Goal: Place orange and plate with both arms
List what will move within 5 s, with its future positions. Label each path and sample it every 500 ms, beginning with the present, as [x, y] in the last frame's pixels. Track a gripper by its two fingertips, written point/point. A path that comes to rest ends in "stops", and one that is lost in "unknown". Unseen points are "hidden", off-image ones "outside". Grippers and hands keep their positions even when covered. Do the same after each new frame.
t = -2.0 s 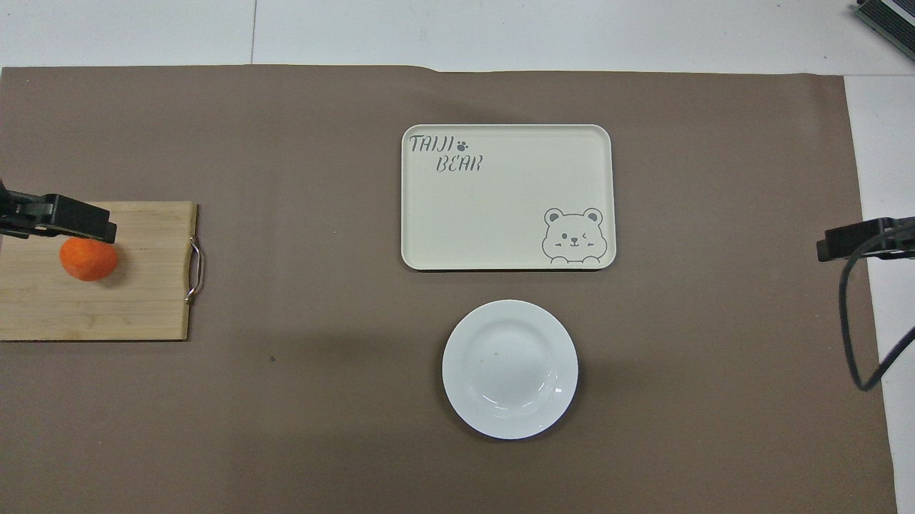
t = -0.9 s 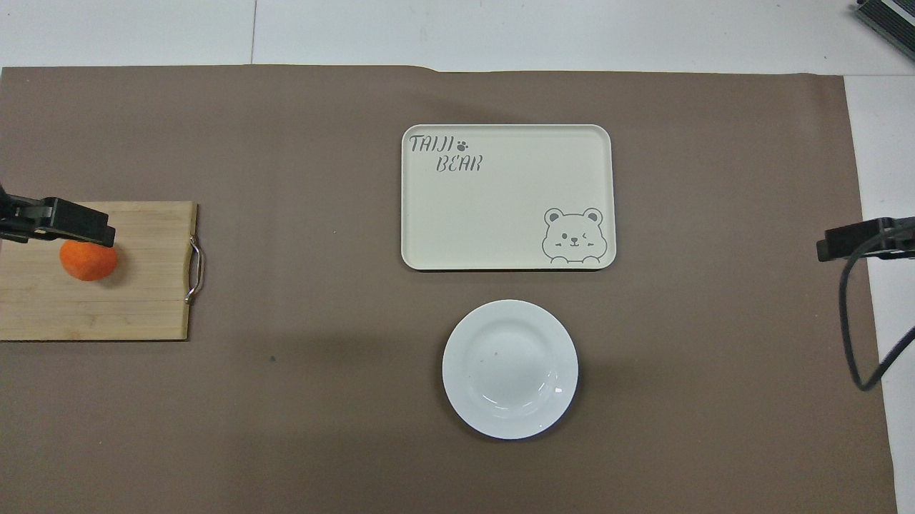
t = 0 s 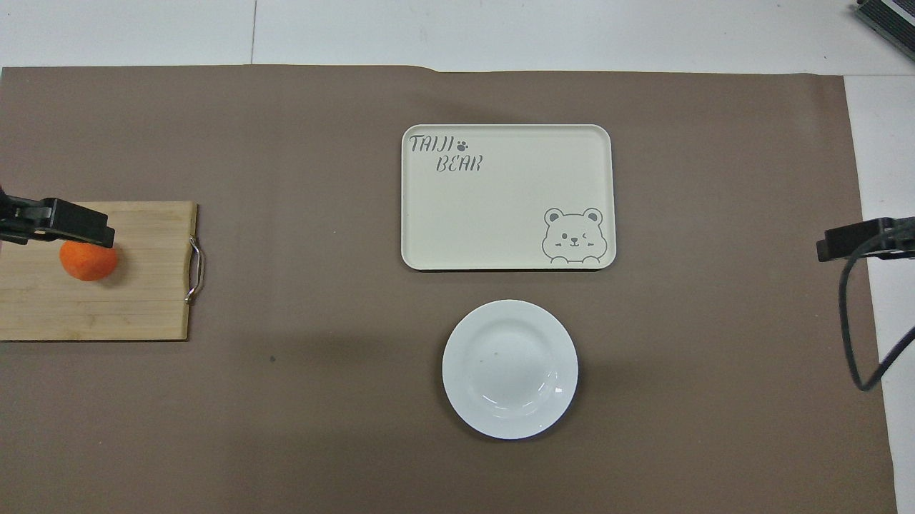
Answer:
orange: [89, 257] [89, 257] [89, 257] [89, 257] [89, 257] [89, 257] [89, 257] [75, 247] [58, 233] [87, 225] [135, 230]
robot's left gripper: [99, 236]/[19, 235] [80, 240]/[2, 242] [41, 234]/outside [44, 223]/outside [79, 231]/[23, 227] [108, 246]/[55, 243] [112, 250]/[69, 248] [101, 239]/[56, 236] [82, 223]/[33, 221] [133, 212]/[81, 213] [238, 210]/[186, 216]

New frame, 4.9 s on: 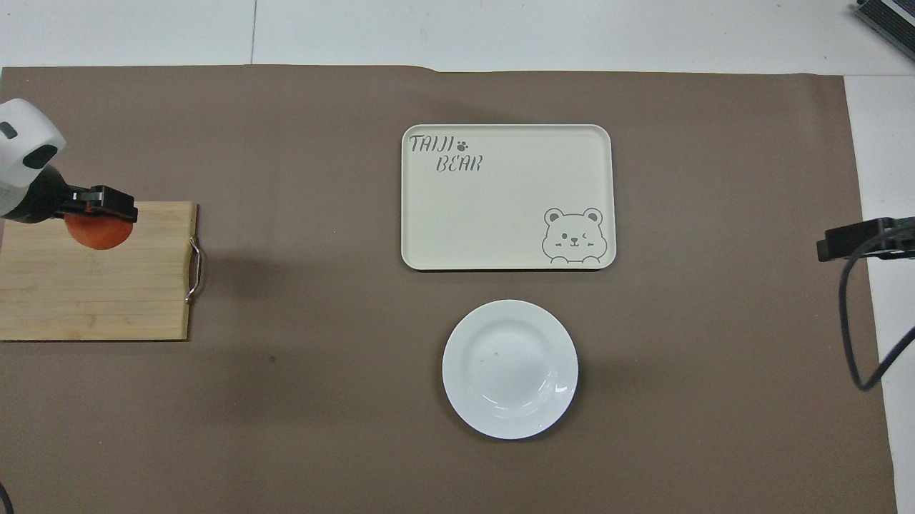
orange: [99, 224] [239, 246] [368, 279] hidden hidden [509, 340] stops
robot's left gripper: [209, 208]/[157, 213] [318, 226]/[266, 233] [410, 270]/[361, 277] [491, 314]/[446, 321] [521, 335]/[473, 343] [501, 292]/[448, 305] [416, 250]/[361, 261] [313, 213]/[255, 221] [214, 205]/[154, 206] [109, 217]/[44, 212] [69, 224]/outside

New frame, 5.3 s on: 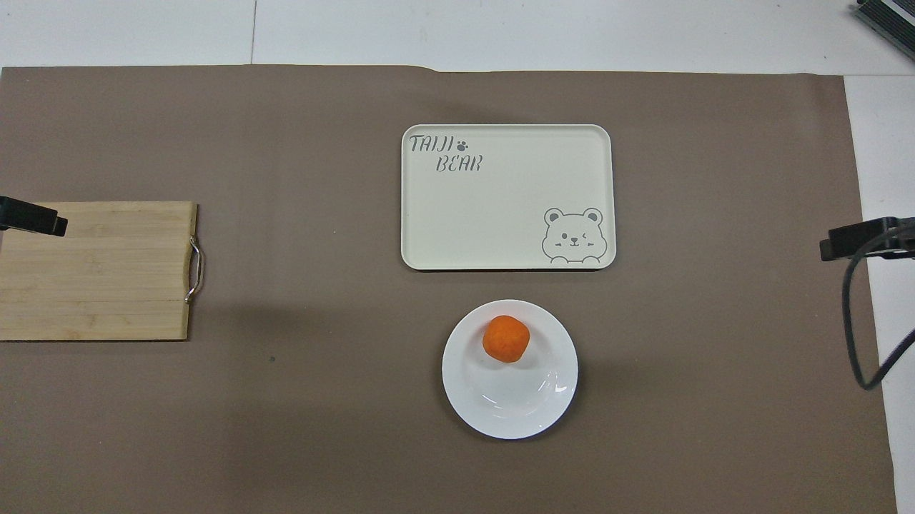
orange: [506, 338] [506, 338] [506, 338] [506, 338] [506, 338] [506, 338] [506, 338] [501, 338] [488, 339] [465, 329] [451, 297]
white round plate: [510, 368] [510, 368] [510, 368] [510, 368] [510, 368] [510, 368] [510, 368] [507, 368] [502, 364] [491, 346] [479, 312]
robot's left gripper: [51, 226]/outside [46, 227]/outside [46, 227]/outside [47, 228]/outside [48, 229]/outside [88, 216]/[14, 210] [109, 211]/[35, 204] [98, 210]/[23, 204] stops
robot's right gripper: [910, 249]/[826, 251] [795, 256]/[734, 253] [667, 285]/[629, 290] [614, 318]/[581, 323] [586, 342]/[556, 344] [579, 362]/[550, 362] [567, 370]/[539, 369] [558, 370]/[546, 369] [553, 367]/[550, 367] [541, 351]/[539, 351] [529, 320]/[527, 320]

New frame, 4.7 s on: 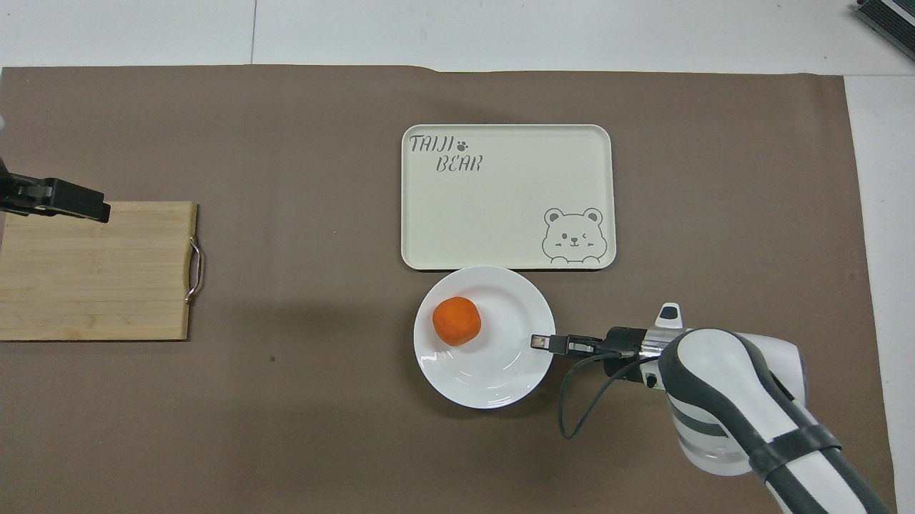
orange: [456, 320] [446, 278] [471, 207] [489, 161] [487, 169] [486, 174] [484, 178] [486, 182] stops
white round plate: [483, 337] [475, 292] [497, 224] [513, 179] [513, 185] [511, 190] [509, 195] stops
robot's right gripper: [534, 340]/[532, 340] [525, 296]/[524, 295] [544, 223]/[542, 221] [564, 192]/[562, 191] [557, 201]/[556, 200] [556, 204]/[554, 203] [555, 211]/[553, 210] [577, 211]/[558, 201] [601, 205]/[571, 196] [661, 195]/[616, 193] [729, 203]/[678, 201]

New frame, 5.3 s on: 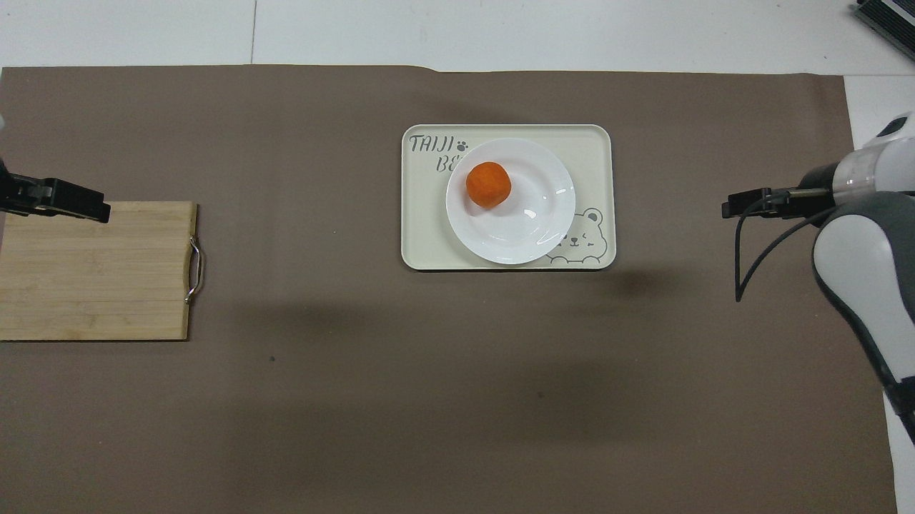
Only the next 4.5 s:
robot's right gripper: [781, 211]/[725, 210] [854, 231]/[786, 231] [914, 253]/[838, 251] outside/[857, 258] outside/[856, 262] outside/[842, 261] stops

